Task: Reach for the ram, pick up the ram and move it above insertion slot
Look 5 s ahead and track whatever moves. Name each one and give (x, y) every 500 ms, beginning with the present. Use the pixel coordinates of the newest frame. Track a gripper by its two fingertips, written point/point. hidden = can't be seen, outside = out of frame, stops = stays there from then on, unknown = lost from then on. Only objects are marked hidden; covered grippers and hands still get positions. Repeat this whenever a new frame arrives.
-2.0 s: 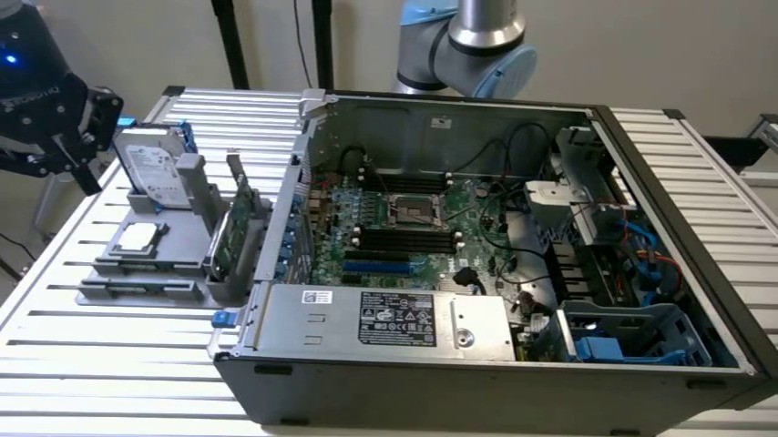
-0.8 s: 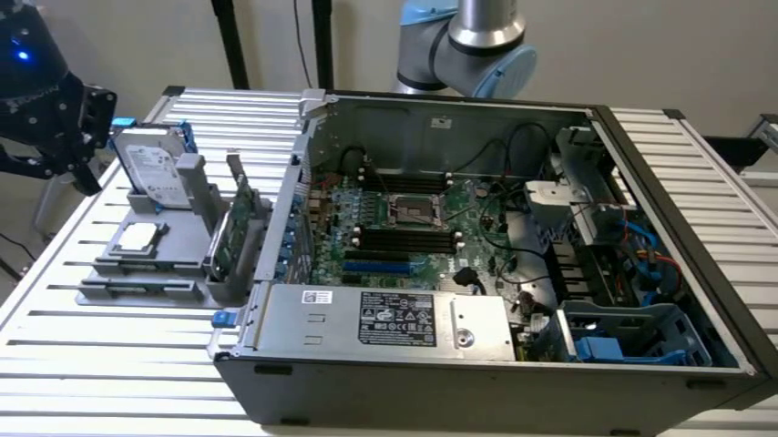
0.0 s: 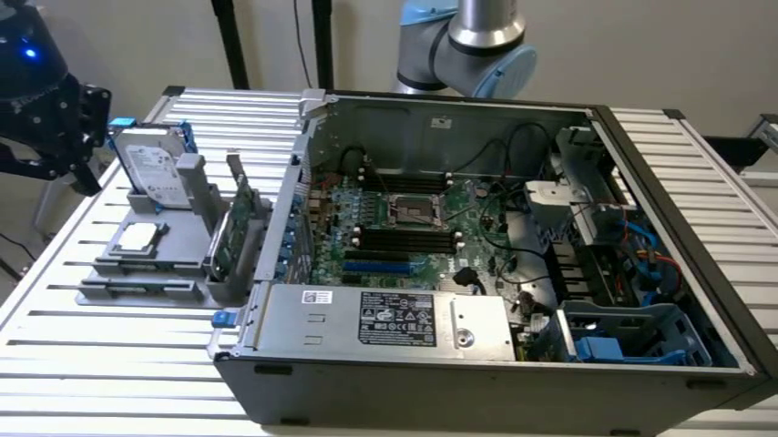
gripper: (89, 191)/(89, 191) (89, 192)/(89, 192) (89, 193)/(89, 194) (90, 195)/(90, 196) (91, 197)/(91, 197) (95, 192)/(88, 201) (100, 188)/(86, 209) (105, 192)/(89, 217) (110, 198)/(93, 223) (113, 203)/(97, 229) (117, 209)/(101, 234)

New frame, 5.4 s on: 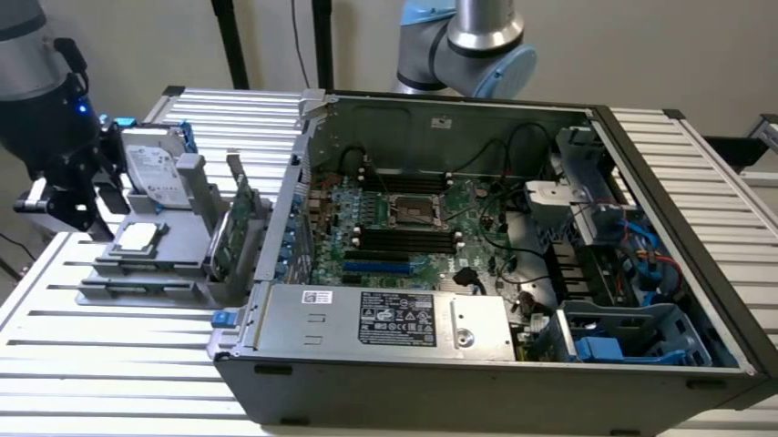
gripper: (120, 213)/(104, 239) (123, 219)/(108, 244) (125, 225)/(111, 250) (127, 232)/(113, 258) (129, 237)/(116, 263) (133, 242)/(120, 268) (136, 247)/(124, 273) (138, 252)/(127, 278) (140, 258)/(130, 283) (143, 264)/(133, 289) (145, 269)/(136, 295)

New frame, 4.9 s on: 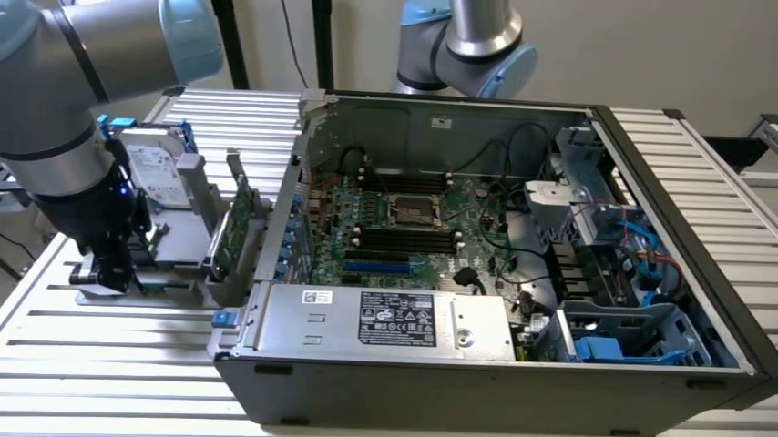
green RAM stick: (139, 289) (139, 289) (139, 289) (139, 289) (139, 289) (139, 289) (139, 288) (135, 281) (130, 273) (126, 265) (126, 252)
gripper: (145, 268)/(135, 294) (147, 272)/(138, 298) (149, 273)/(140, 299) (149, 277)/(142, 297) (149, 280)/(143, 296) (147, 286)/(146, 289) (146, 286)/(145, 288) (145, 283)/(144, 285) (140, 276)/(140, 279) (134, 266)/(133, 268) (129, 254)/(128, 257)

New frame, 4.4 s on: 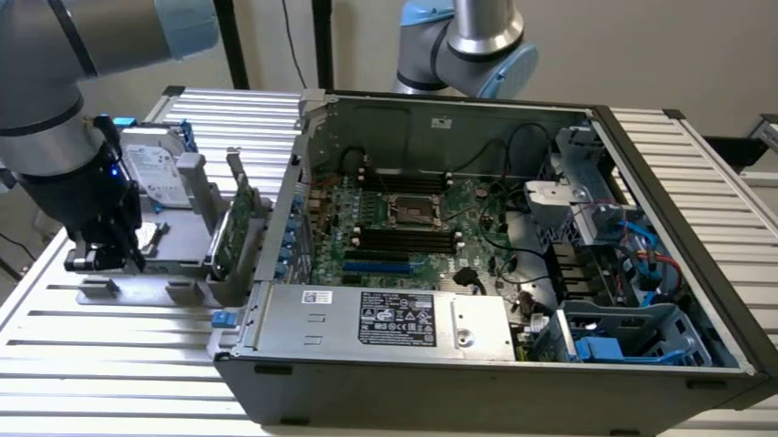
green RAM stick: (126, 267) (126, 255) (126, 243) (126, 231) (129, 218) (134, 204) (148, 194) (163, 187) (180, 184) (196, 180) (212, 177)
gripper: (135, 268)/(134, 271) (130, 256)/(129, 259) (128, 244)/(127, 247) (132, 232)/(131, 234) (140, 218)/(139, 221) (150, 203)/(149, 206) (162, 191)/(161, 194) (177, 184)/(176, 187) (194, 181)/(193, 184) (210, 178)/(209, 181) (226, 175)/(225, 178)

